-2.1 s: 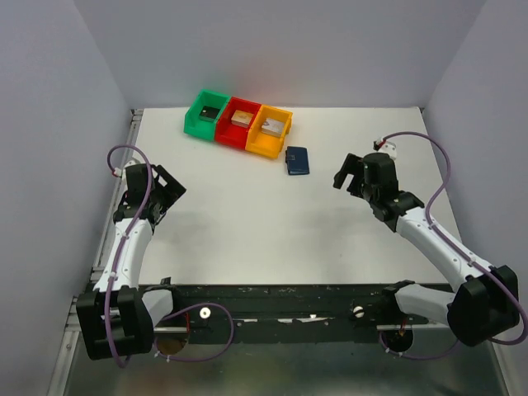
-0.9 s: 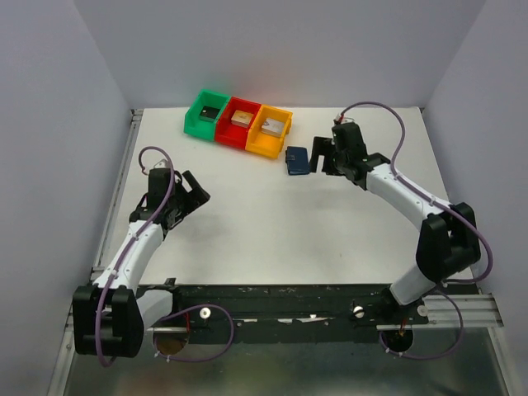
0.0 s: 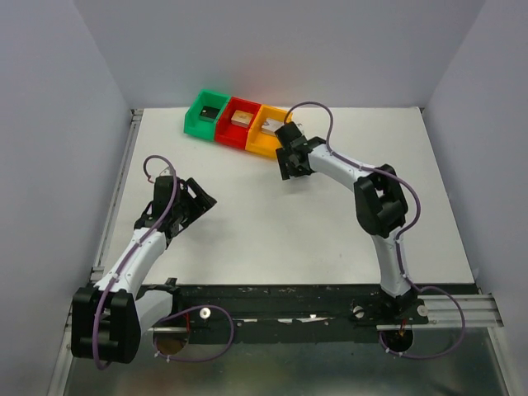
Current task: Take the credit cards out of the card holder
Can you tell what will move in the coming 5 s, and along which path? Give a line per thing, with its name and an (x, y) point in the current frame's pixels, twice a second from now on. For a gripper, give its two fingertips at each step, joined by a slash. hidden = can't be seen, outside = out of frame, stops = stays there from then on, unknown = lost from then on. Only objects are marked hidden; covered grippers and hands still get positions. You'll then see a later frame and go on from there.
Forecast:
dark blue card holder: (297, 161) (297, 161) (298, 161) (301, 161) (305, 160) (299, 164) (290, 168) (275, 217) (277, 234) (278, 243) (278, 243)
robot's left gripper: (199, 212)/(215, 200) (200, 214)/(215, 201) (200, 215)/(216, 203) (201, 216)/(216, 203) (201, 216)/(216, 203) (201, 214)/(216, 202) (202, 209)/(217, 197) (217, 181)/(225, 177) (217, 177)/(226, 177) (224, 204)/(237, 199) (242, 222)/(249, 219)
robot's right gripper: (290, 177)/(311, 171) (287, 167)/(306, 161) (288, 166)/(305, 162) (296, 167)/(303, 165) (302, 167)/(302, 167) (308, 164)/(308, 164) (307, 170)/(307, 170) (283, 178)/(283, 178) (286, 195)/(295, 191) (286, 227)/(304, 221) (286, 236)/(297, 234)

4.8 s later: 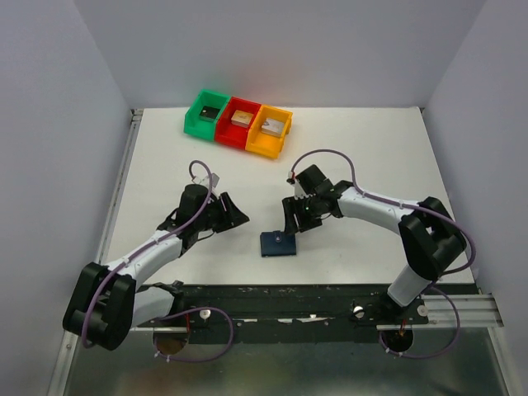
dark blue card holder: (278, 243) (278, 243) (278, 243) (279, 241) (276, 227) (273, 211) (271, 209) (269, 206) (271, 204) (273, 202) (276, 201)
robot's left gripper: (240, 220)/(248, 218) (242, 222)/(249, 220) (243, 223)/(249, 221) (242, 219)/(249, 217) (229, 193)/(244, 188) (234, 186)/(243, 187) (248, 190)/(248, 192) (260, 194)/(258, 204) (262, 200)/(261, 201) (261, 201)/(261, 201) (261, 196)/(261, 196)
robot's right gripper: (286, 234)/(299, 231) (287, 240)/(295, 238) (289, 239)/(290, 239) (291, 236)/(291, 236) (289, 212)/(289, 212) (288, 204)/(288, 204) (288, 205)/(288, 205) (286, 201)/(286, 201) (286, 199)/(286, 199) (287, 198)/(287, 198) (297, 191)/(311, 182)

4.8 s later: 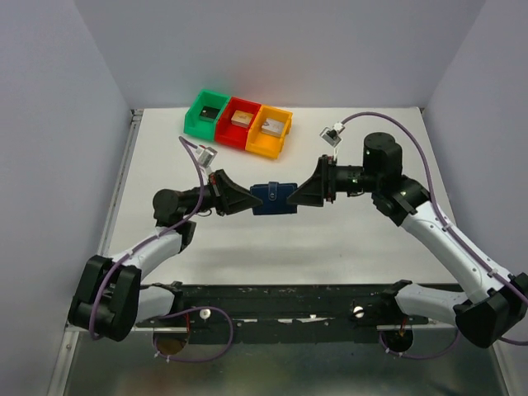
dark blue card holder: (274, 199) (278, 204) (286, 216) (289, 216) (290, 212) (284, 203) (276, 191) (271, 189) (268, 192) stops
robot's left gripper: (262, 199)/(262, 199) (267, 199)/(267, 199) (276, 213)/(276, 213) (280, 213)/(280, 213) (277, 196)/(281, 211) (224, 174)/(245, 188) (244, 180)/(248, 190) (247, 181)/(247, 196) (256, 182)/(255, 193) (257, 186)/(257, 189) (257, 190)/(257, 190)
robot's right gripper: (288, 198)/(294, 193) (306, 196)/(322, 185) (306, 214)/(317, 201) (301, 222)/(308, 213) (301, 219)/(303, 218) (294, 209)/(295, 208) (287, 199)/(287, 198) (284, 196)/(283, 195) (279, 201)/(278, 201) (278, 202)/(278, 202) (279, 207)/(278, 205)

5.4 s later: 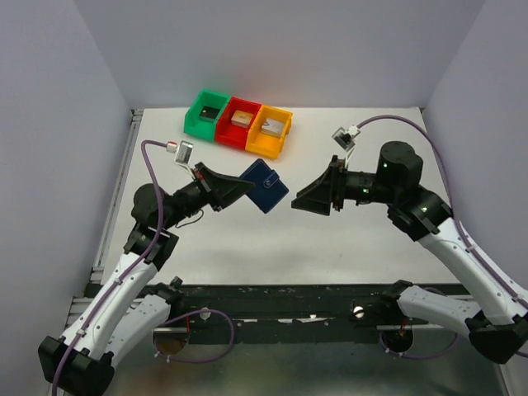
dark blue card holder: (263, 186) (267, 196) (265, 201) stops
robot's left gripper: (253, 181)/(253, 181) (260, 190)/(260, 190) (258, 195)/(258, 195) stops
robot's right gripper: (292, 202)/(297, 194) (282, 203)/(297, 193) (275, 202)/(290, 192) (270, 204)/(284, 194) (268, 201)/(281, 193) (267, 199)/(276, 194) (268, 198)/(271, 196) (268, 197)/(268, 197) (269, 196)/(269, 196) (269, 196)/(269, 196) (276, 194)/(276, 194)

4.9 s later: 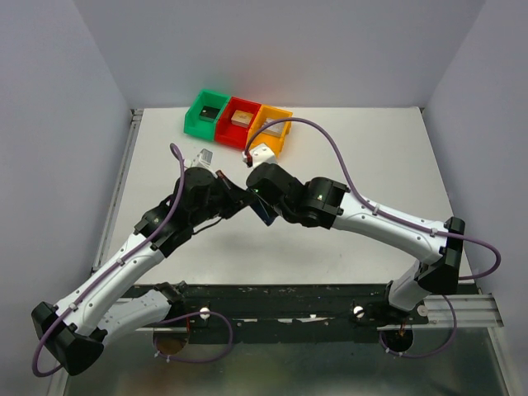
dark blue card holder: (265, 202) (265, 199) (265, 196) (266, 192) (270, 201) (274, 210) (277, 214) (278, 217) (279, 220) (282, 218) (286, 215)
robot's left gripper: (256, 197)/(256, 197) (254, 198)/(254, 198) (252, 210)/(252, 210) (255, 185)/(255, 185) (267, 209)/(267, 209) (267, 205)/(267, 205) (268, 205)/(268, 205) (269, 207)/(269, 207) (270, 211)/(270, 211) (272, 209)/(272, 209) (274, 202)/(274, 202)
robot's right gripper: (270, 196)/(270, 196) (287, 190)/(287, 190) (294, 188)/(314, 179) (282, 194)/(298, 184) (283, 190)/(299, 178) (291, 200)/(305, 188) (289, 206)/(300, 193) (291, 206)/(302, 194) (287, 209)/(296, 197) (279, 212)/(285, 203) (283, 207)/(283, 207)

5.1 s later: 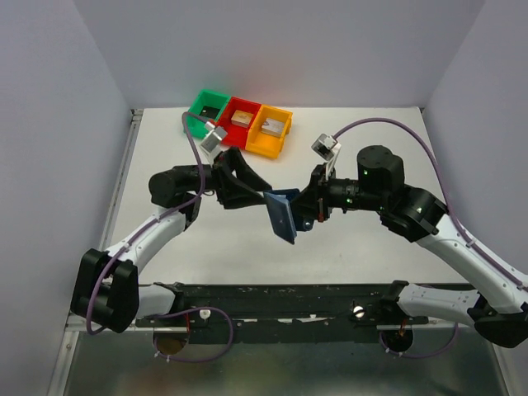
dark blue card holder: (287, 215) (295, 201) (293, 198) (287, 200) (282, 201) stops
robot's left gripper: (271, 185)/(266, 198) (232, 151)/(250, 151) (232, 185)/(242, 184) (244, 182)/(246, 191) (249, 187)/(248, 197) (253, 188)/(252, 197) (253, 192)/(252, 195) stops
robot's right gripper: (285, 206)/(285, 206) (307, 194)/(307, 194) (305, 195)/(305, 195) (295, 199)/(295, 199) stops

